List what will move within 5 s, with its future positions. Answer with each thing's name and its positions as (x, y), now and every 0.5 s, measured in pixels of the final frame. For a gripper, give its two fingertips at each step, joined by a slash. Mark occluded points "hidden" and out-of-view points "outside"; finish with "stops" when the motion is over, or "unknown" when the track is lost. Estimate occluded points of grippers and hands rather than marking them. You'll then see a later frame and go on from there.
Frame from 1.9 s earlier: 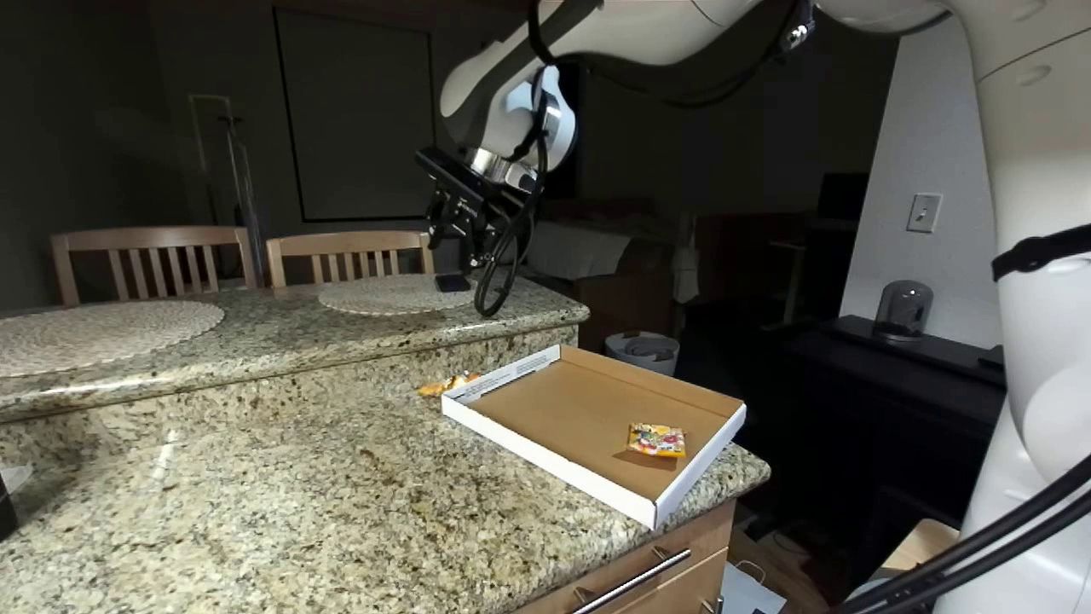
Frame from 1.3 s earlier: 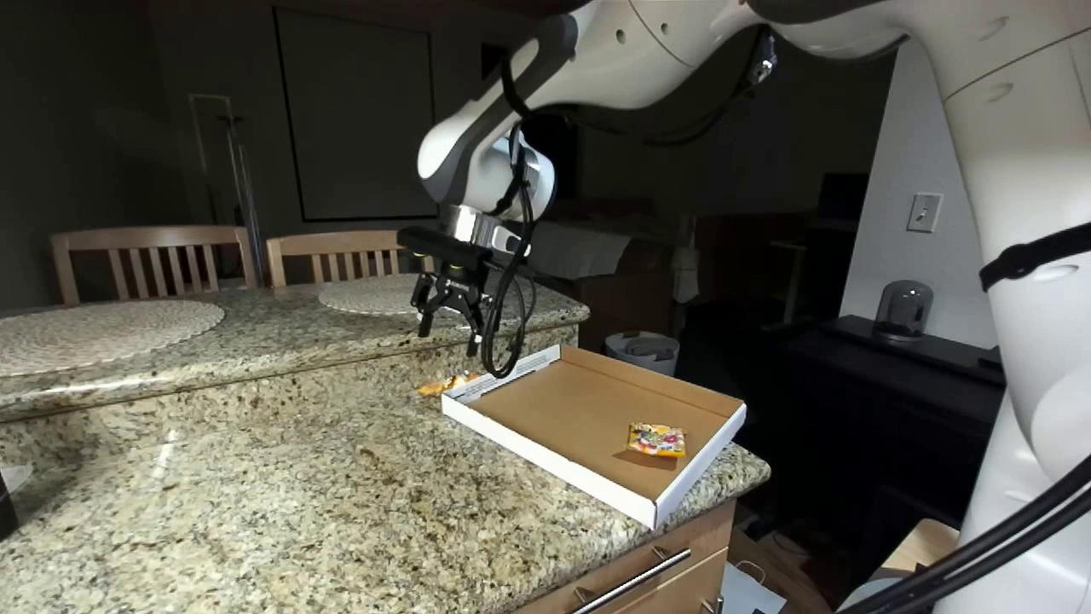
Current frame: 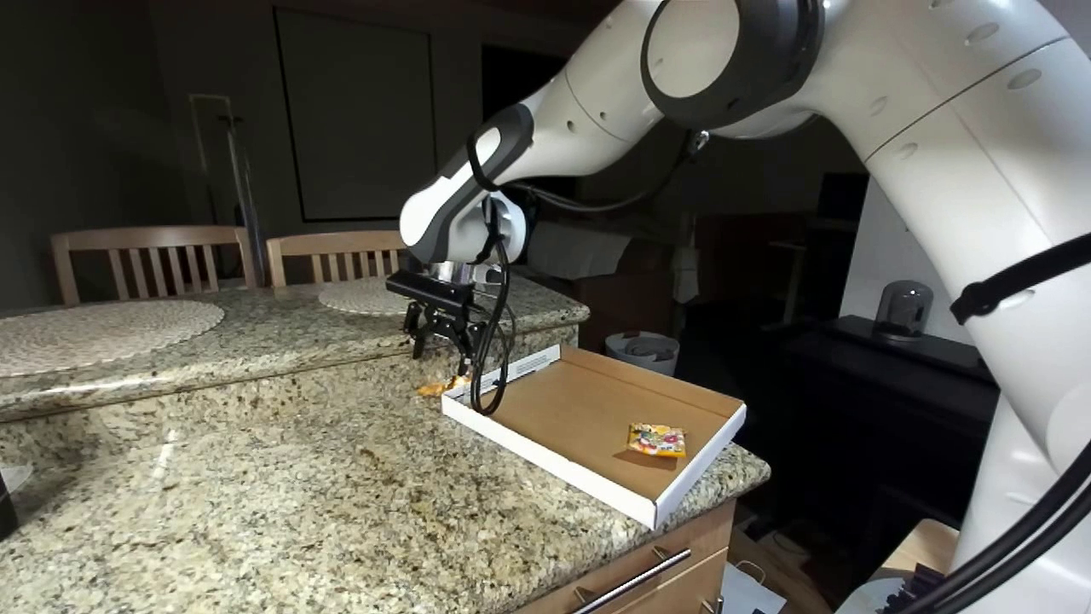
gripper: (461, 374)/(421, 359) (457, 377)/(417, 363) (448, 378)/(406, 362) (459, 377)/(417, 363) (468, 403)/(423, 394) (467, 396)/(423, 383) (472, 389)/(427, 379) (474, 380)/(427, 377) (479, 375)/(432, 377) stops

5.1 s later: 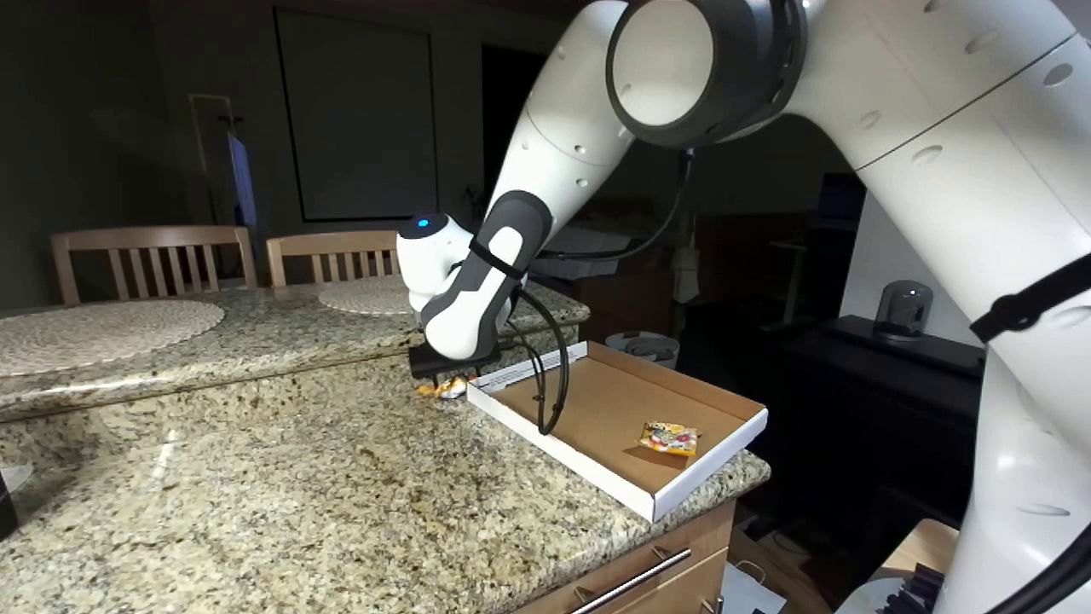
orange snack packet: (443, 389) (441, 389) (431, 391) (396, 377) (382, 308) (417, 272) (441, 276) (459, 276) (471, 268) (483, 280) (488, 290)
gripper: (478, 377)/(439, 385) (460, 381)/(443, 385) (436, 384)/(433, 384) (398, 376)/(397, 376) (381, 294)/(380, 294) (427, 270)/(426, 270) (455, 276)/(444, 270) (460, 275)/(432, 259) (473, 267)/(437, 245) (484, 281)/(449, 262) (493, 290)/(456, 276)

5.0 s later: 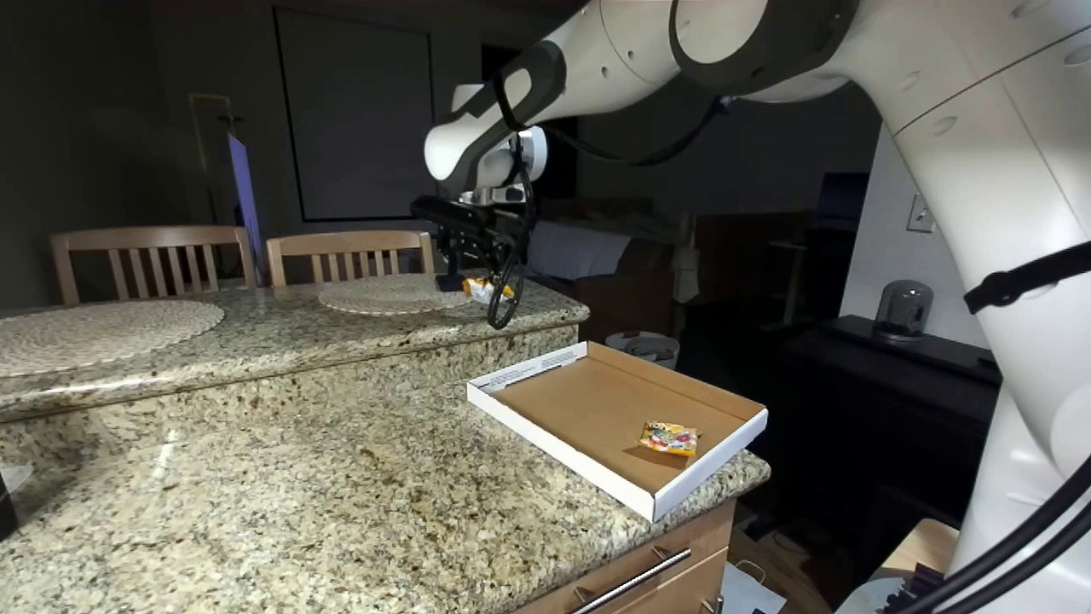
orange snack packet: (488, 290) (520, 384) stops
gripper: (493, 290)/(456, 276) (505, 292)/(468, 286) (506, 303)/(469, 299) (540, 303)/(499, 302) (576, 368)/(531, 368) (568, 391)/(524, 384) (556, 375)/(514, 363) (546, 372)/(505, 359) (536, 376)/(511, 368) (530, 373)/(503, 363) (535, 369)/(494, 355)

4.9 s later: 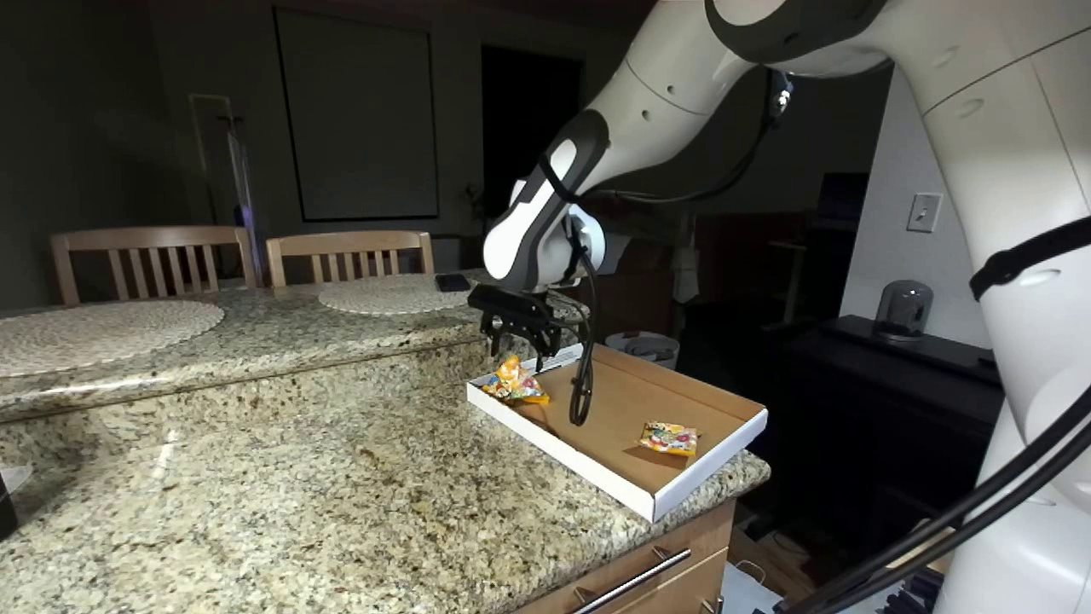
orange snack packet: (513, 384) (508, 385) (501, 385) (496, 387) stops
gripper: (537, 369)/(497, 355) (526, 373)/(485, 359) (515, 377)/(491, 369) (503, 372)/(500, 371) (506, 364)/(497, 361) (530, 372)/(498, 364) (532, 378)/(485, 367) (531, 385)/(485, 374) (524, 371)/(483, 357) (518, 385)/(479, 370) (509, 388)/(483, 378)

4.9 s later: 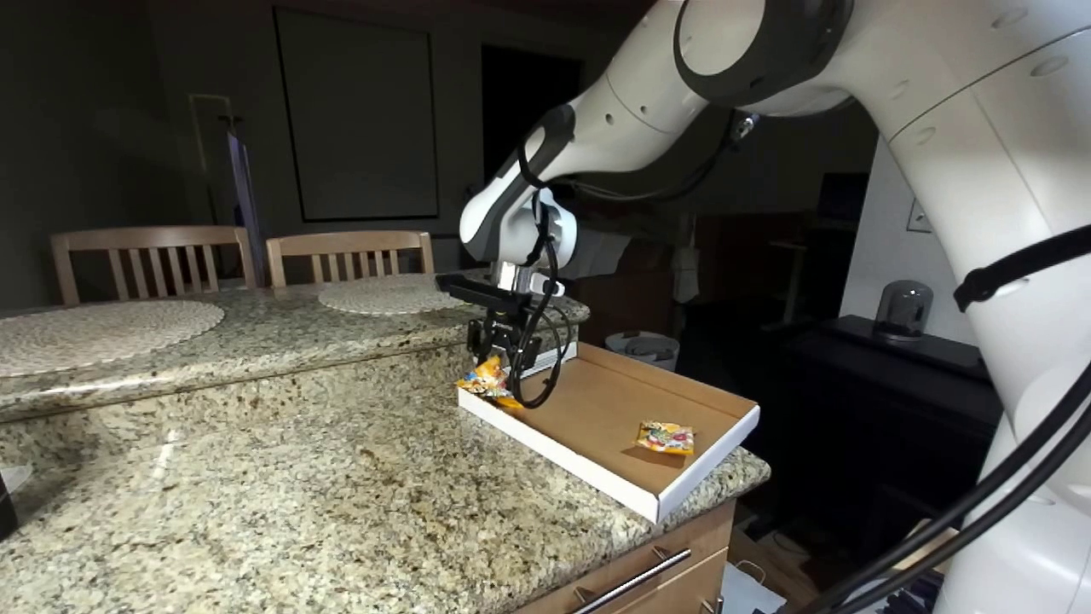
orange snack packet: (491, 384) (493, 390) (491, 373) (488, 351) (483, 275) (492, 289) stops
colourful yellow snack packet: (665, 438) (682, 443) (690, 443) stops
shallow white cardboard box: (610, 423) (625, 426) stops
gripper: (511, 389)/(482, 378) (500, 386)/(490, 383) (502, 384)/(500, 383) (495, 349)/(493, 349) (490, 264)/(489, 263) (504, 244)/(494, 230) (498, 257)/(479, 228) (538, 281)/(509, 256) (621, 351)/(578, 335) (661, 408)/(615, 394) (705, 455)/(656, 447)

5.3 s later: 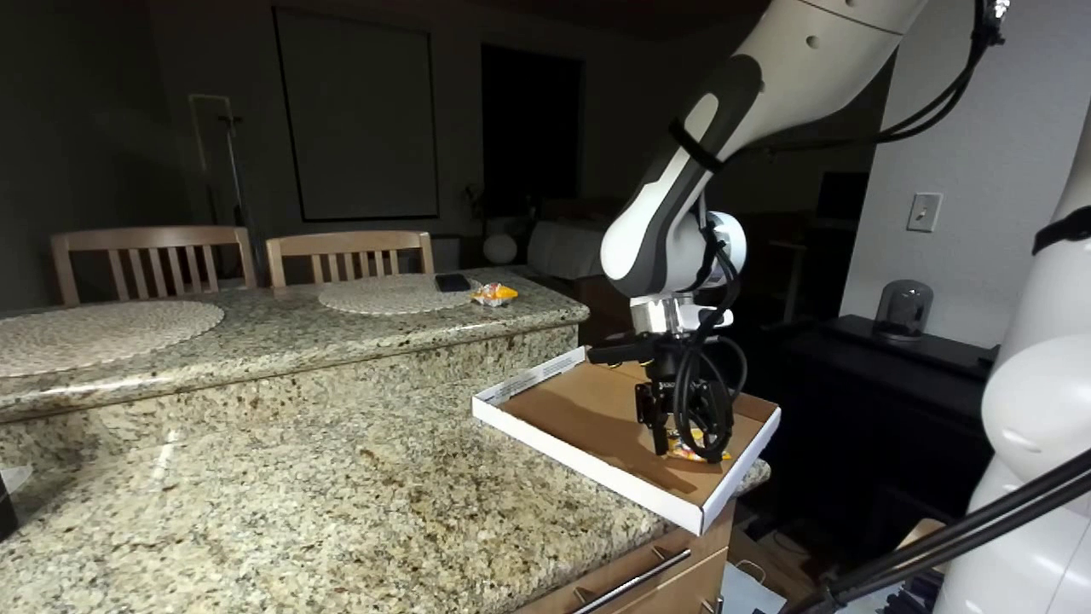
colourful yellow snack packet: (696, 443) (696, 445) (692, 442) (688, 440) (685, 440) (680, 433) (657, 397) (595, 295) (554, 265) (548, 324) (544, 360)
gripper: (714, 462)/(667, 455) (712, 452)/(670, 440) (719, 454)/(678, 438) (701, 450)/(663, 428) (679, 442)/(660, 429) (668, 434)/(666, 433) (650, 409)/(649, 408) (593, 299)/(592, 299) (521, 158)/(515, 149) (525, 150)/(510, 123) (515, 227)/(492, 193)

